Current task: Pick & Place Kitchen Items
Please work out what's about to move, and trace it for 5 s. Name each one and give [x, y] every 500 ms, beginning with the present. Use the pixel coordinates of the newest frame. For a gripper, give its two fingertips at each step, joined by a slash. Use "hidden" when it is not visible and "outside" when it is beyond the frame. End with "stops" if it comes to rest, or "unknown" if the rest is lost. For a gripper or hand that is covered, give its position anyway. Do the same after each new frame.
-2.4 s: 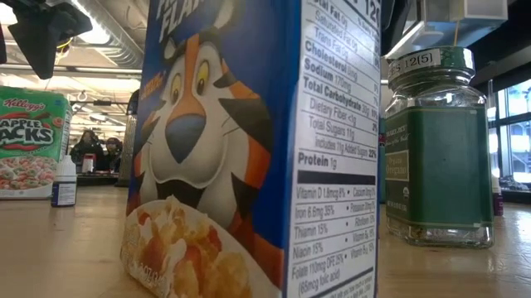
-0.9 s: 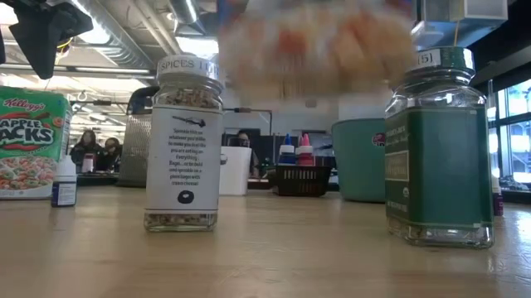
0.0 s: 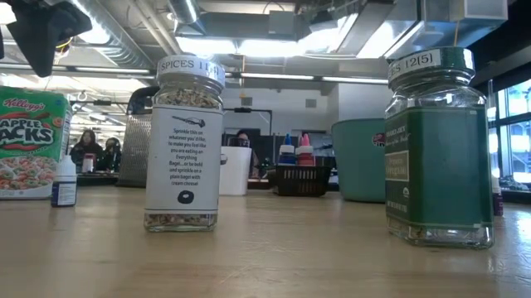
blue Frosted Flakes cereal box: hidden [434, 36] [440, 70] hidden hidden [405, 127] [400, 132] [398, 141] hidden hidden hidden
robot's left gripper: [41, 76]/outside [48, 68]/[0, 45] [47, 59]/outside [68, 66]/[31, 40] [74, 68]/[40, 43] [75, 67]/[41, 41] [74, 66]/[41, 40] [76, 65]/[43, 37] [76, 63]/[43, 35] [83, 64]/[52, 38] [92, 57]/[64, 34]
robot's right gripper: outside [441, 6]/[440, 14] [437, 51]/[436, 54] [422, 79]/[422, 80] [406, 94]/[406, 95] [403, 103]/[405, 105] [397, 112]/[399, 112] [395, 118]/[398, 119] [394, 118]/[398, 118] [365, 35]/[367, 47] outside

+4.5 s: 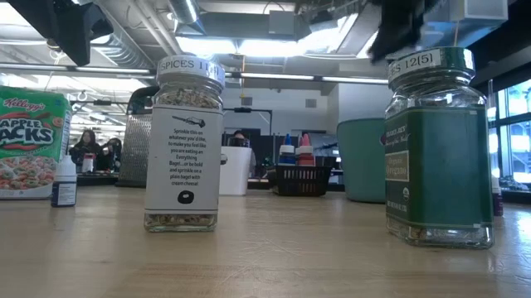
white-labelled spice jar: [184, 144] [184, 144] [184, 144] [184, 144] [184, 144] [184, 144] [184, 144] [184, 144] [183, 143] [191, 93] [211, 36]
robot's left gripper: [83, 64]/[52, 38] [92, 58]/[63, 35] [124, 20]/outside [149, 0]/outside [182, 17]/outside [204, 57]/[159, 24] [207, 67]/[164, 40] [220, 103]/[179, 90] [214, 99]/[180, 87] [209, 56]/[181, 41] outside
robot's right gripper: [367, 45]/[370, 55] outside outside outside outside outside outside outside outside outside outside

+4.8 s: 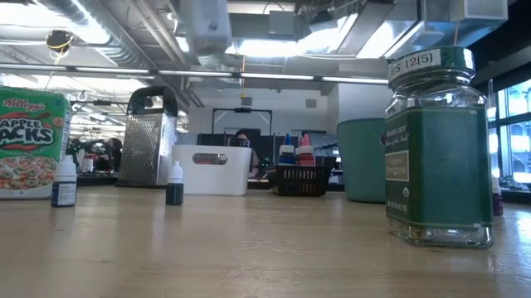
white-labelled spice jar: [207, 18] [219, 62] [231, 105] [236, 123] [233, 122] [231, 123] [231, 124] [230, 127] [234, 134] [229, 139] [229, 140]
robot's left gripper: outside [221, 31]/[226, 27] [230, 93]/[238, 89] [237, 108]/[245, 104] [232, 104]/[241, 101] [228, 109]/[239, 105] [228, 111]/[239, 107] [229, 111]/[240, 108] [235, 120]/[246, 118] [234, 125]/[243, 123] [234, 124]/[243, 122]

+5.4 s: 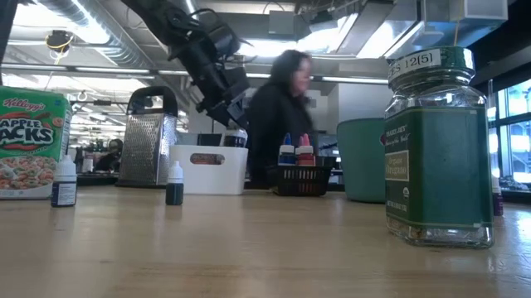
white-labelled spice jar: [231, 144] [231, 148] [231, 150] [231, 151] [227, 155] [224, 157] [222, 160] stops
robot's left gripper: [238, 129]/[246, 128] [241, 135]/[248, 133] [242, 133]/[249, 132] [240, 134]/[248, 133] [243, 137]/[250, 137] [241, 140]/[248, 139] [241, 141]/[247, 140] [242, 113]/[249, 110] [231, 55]/[235, 43] [238, 34]/[235, 16] [200, 63]/[195, 44]
robot's right gripper: outside outside outside outside outside outside outside outside outside/[373, 6] outside/[424, 25] outside

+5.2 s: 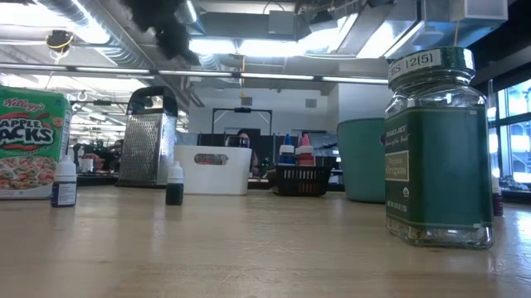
robot's left gripper: [201, 56]/[191, 35] [244, 4]/outside [238, 33]/[243, 13] [258, 23]/outside [260, 24]/outside [261, 23]/outside [261, 23]/outside [257, 30]/outside [255, 34]/[262, 3] [253, 36]/[259, 2] [250, 35]/[255, 1]

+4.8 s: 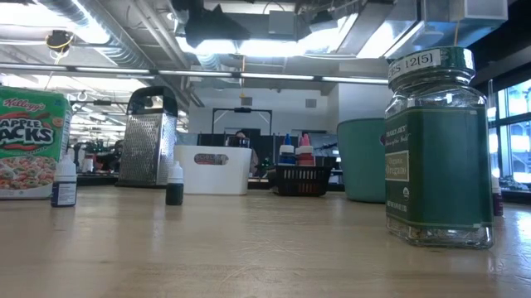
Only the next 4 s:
robot's left gripper: [250, 36]/[255, 1] [250, 36]/[256, 5] [248, 32]/[254, 3] [249, 32]/[255, 2] [248, 33]/[256, 5] [246, 23]/outside [241, 11]/outside stops

